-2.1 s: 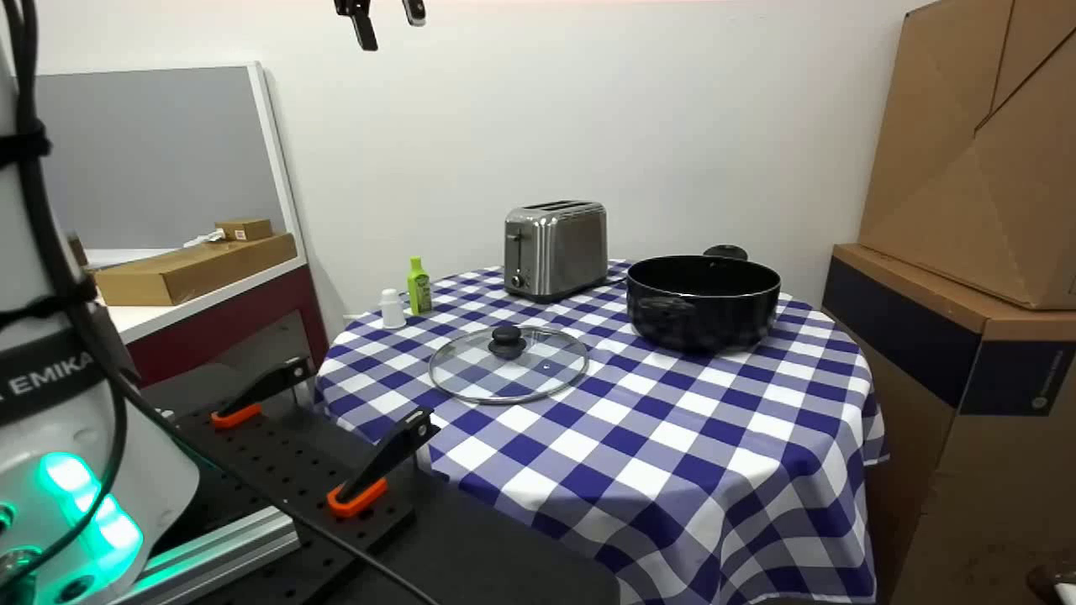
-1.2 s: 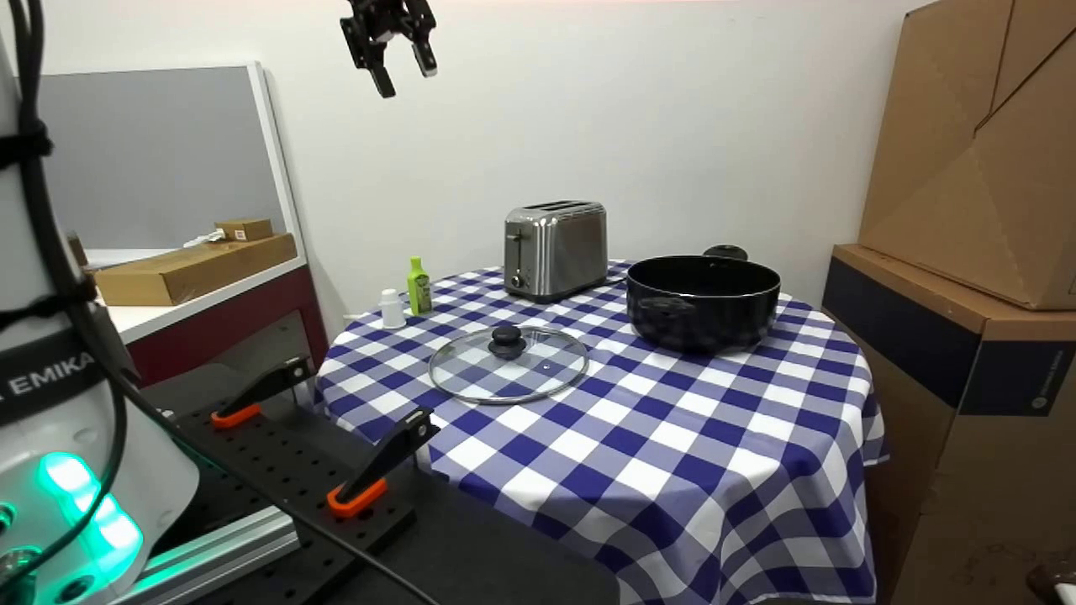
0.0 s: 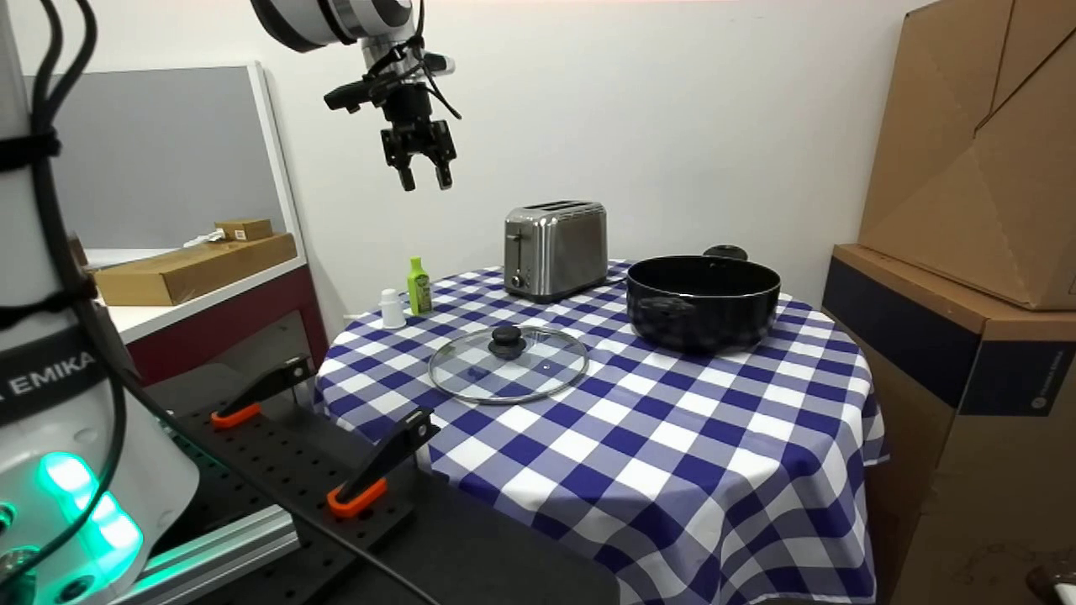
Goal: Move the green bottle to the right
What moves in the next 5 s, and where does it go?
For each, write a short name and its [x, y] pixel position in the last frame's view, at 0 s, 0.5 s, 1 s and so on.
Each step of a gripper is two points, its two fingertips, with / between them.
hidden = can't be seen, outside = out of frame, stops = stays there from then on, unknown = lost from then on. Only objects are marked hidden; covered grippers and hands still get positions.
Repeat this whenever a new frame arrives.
green bottle: [419, 287] [419, 287] [419, 287] [419, 287] [419, 287] [419, 287] [419, 287] [419, 287] [432, 266] [447, 244] [480, 215]
gripper: [446, 189]/[413, 190] [418, 202]/[383, 204] [430, 226]/[396, 227] [438, 244]/[406, 244] [440, 248]/[409, 248] [437, 259]/[406, 258] [438, 267]/[408, 266] [436, 275]/[410, 274] [427, 280]/[417, 280] [439, 254]/[430, 253] [489, 208]/[479, 209]

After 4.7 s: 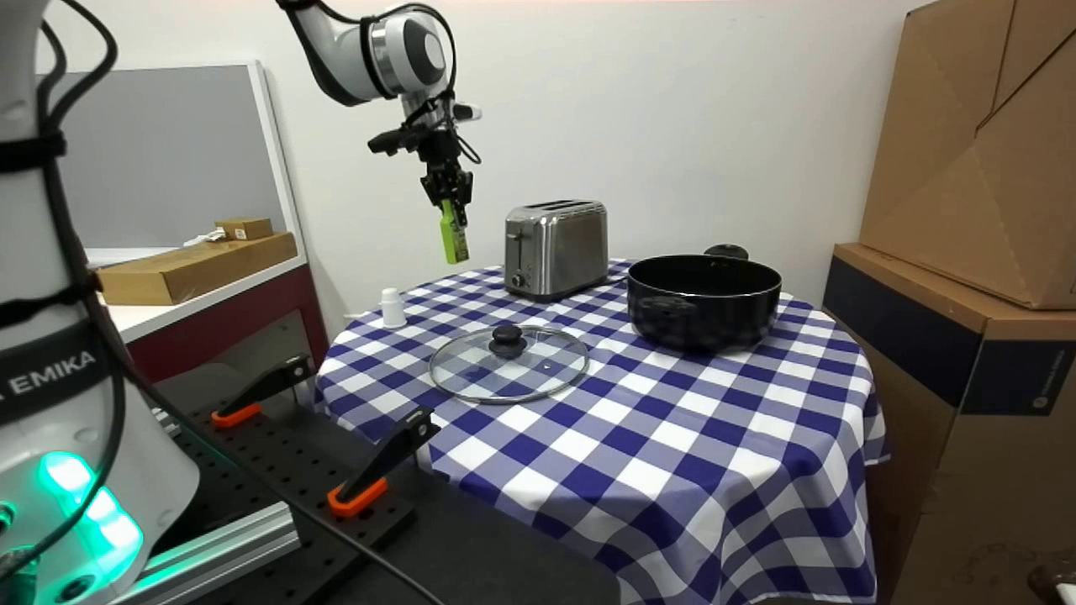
green bottle: [454, 234] [506, 214] [565, 226] [621, 234] [648, 262] [666, 325] [679, 377] [686, 393] stops
gripper: [462, 229]/[453, 228] [519, 194]/[509, 196] [576, 202]/[567, 204] [642, 219]/[632, 219] [662, 242]/[651, 239] [682, 318]/[671, 311] [696, 372]/[685, 362] [703, 391]/[691, 380] [706, 383]/[686, 368] [706, 363]/[669, 339] [664, 276]/[608, 271]

